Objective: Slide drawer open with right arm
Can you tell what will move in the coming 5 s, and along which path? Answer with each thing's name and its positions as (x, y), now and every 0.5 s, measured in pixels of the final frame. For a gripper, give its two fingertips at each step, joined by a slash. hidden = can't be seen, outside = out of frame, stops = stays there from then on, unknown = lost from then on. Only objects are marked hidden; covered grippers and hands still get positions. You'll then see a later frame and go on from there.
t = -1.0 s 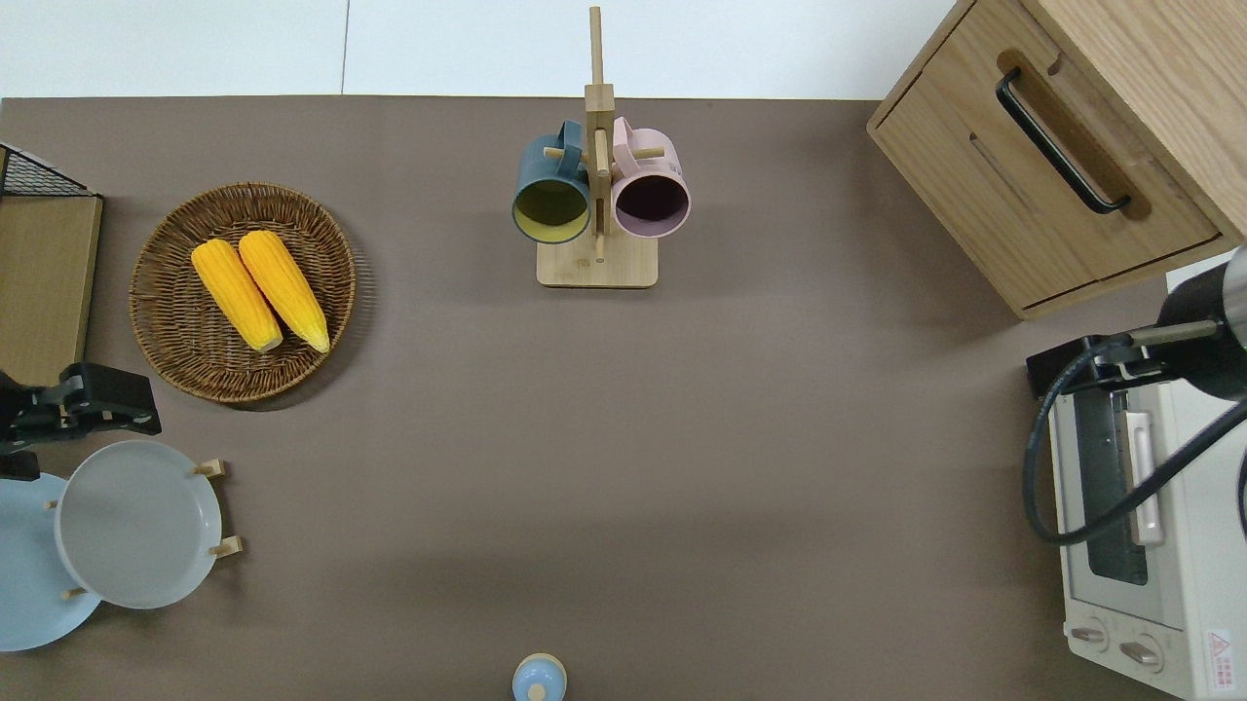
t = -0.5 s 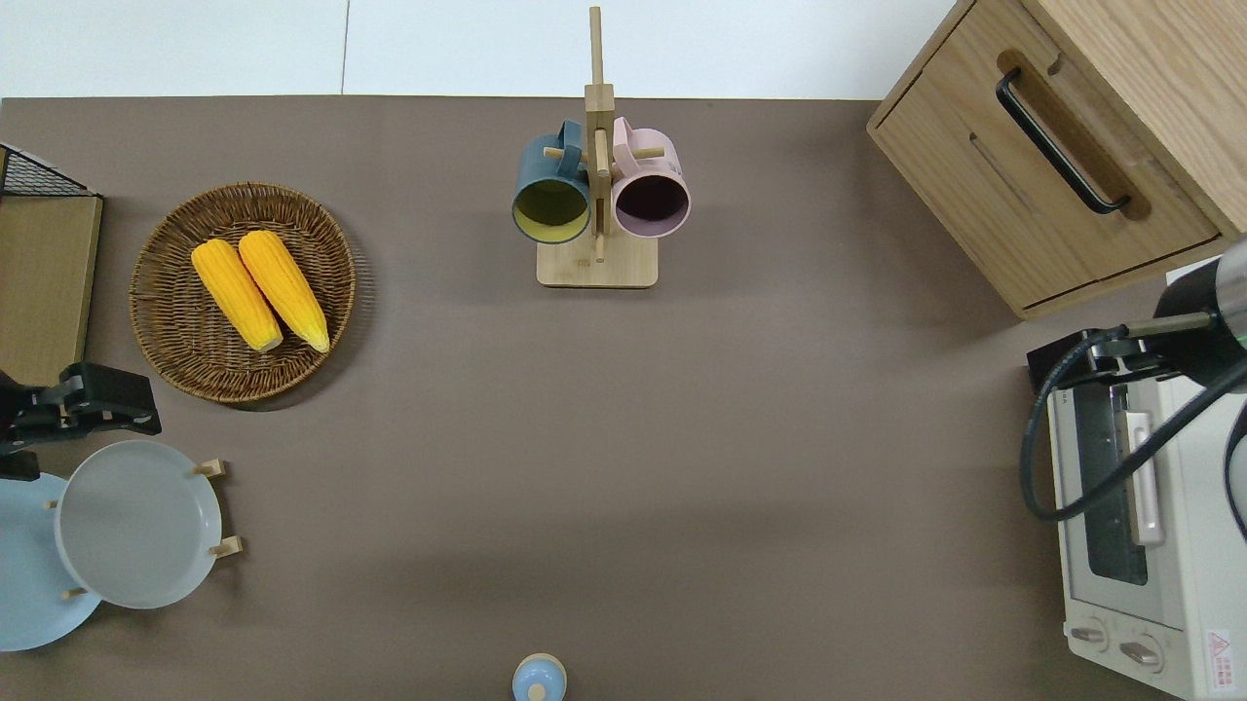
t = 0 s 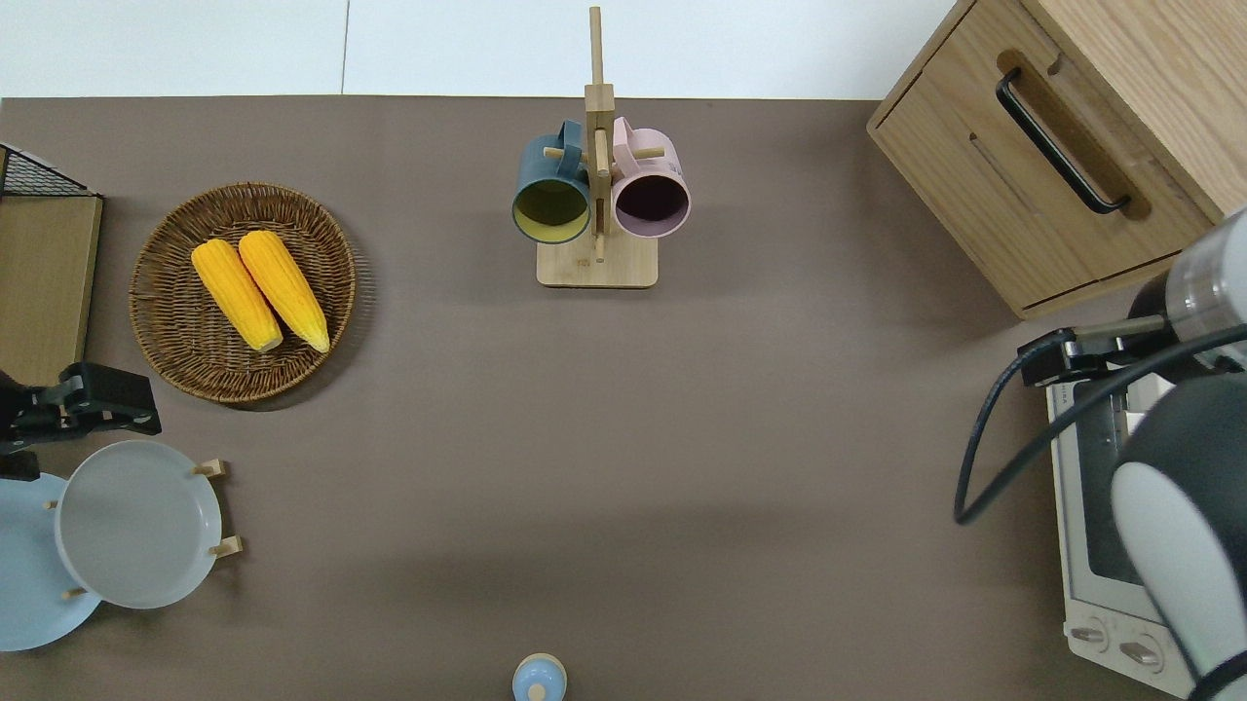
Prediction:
wooden drawer with black handle: (1165, 78) (1165, 78) (1165, 78) (1165, 78) (1165, 78) (1165, 78) (1165, 78) (1165, 78) (1165, 78) (1137, 96) (1105, 117)
right gripper: (1021, 352)/(1029, 380) (952, 358)/(959, 385) (985, 303)/(978, 324) (1026, 243)/(1004, 257) (1013, 202)/(993, 217) (1030, 146)/(1012, 165) (1039, 131)/(1024, 149) (1045, 126)/(1033, 143) (1051, 121)/(1041, 137) (1021, 143)/(1012, 158) (986, 168)/(978, 182)

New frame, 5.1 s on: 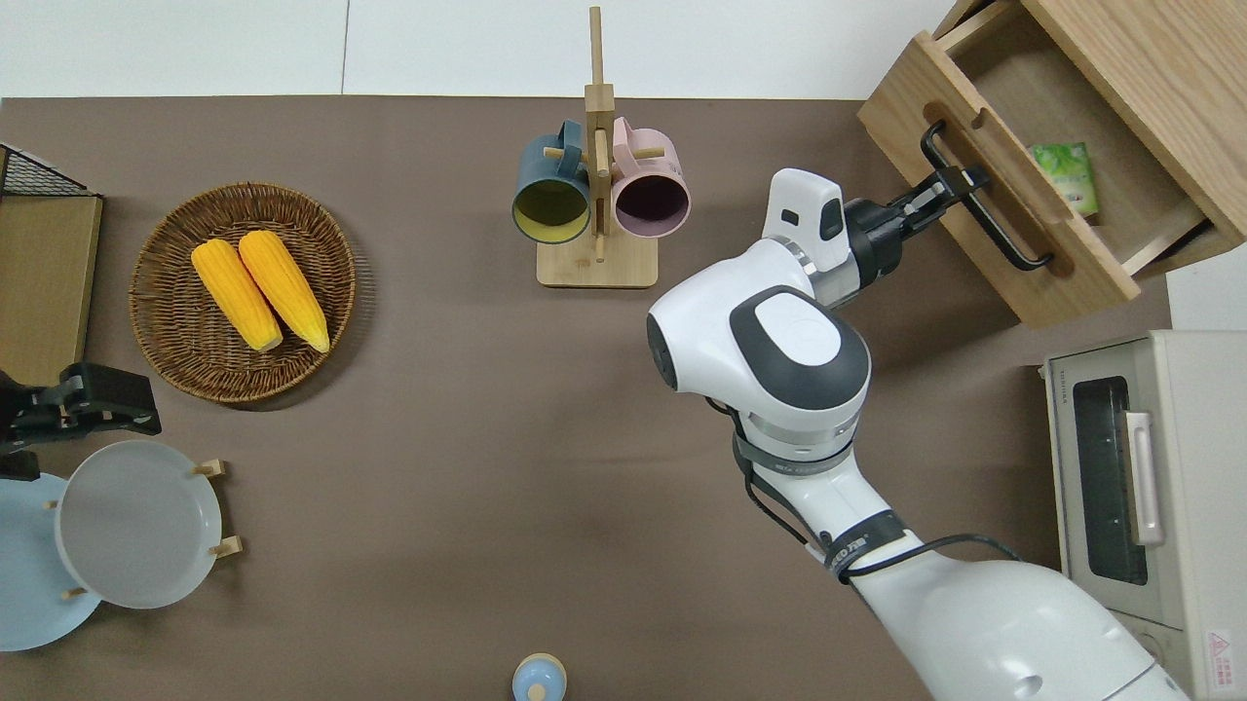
wooden drawer with black handle: (1097, 123) (1048, 160) (1010, 190) (986, 209) (971, 219) stops
small green packet: (1064, 181) (1018, 216) (980, 245) (957, 263) (942, 274) stops
right gripper: (976, 175)/(968, 189) (927, 217)/(918, 230) (888, 250)/(878, 264) (863, 271)/(853, 285) (850, 286)/(839, 300) (858, 289)/(842, 304) (888, 298)/(869, 313) (938, 311)/(918, 327) (989, 325)/(966, 341) (959, 361)/(955, 383) (986, 369)/(990, 396)

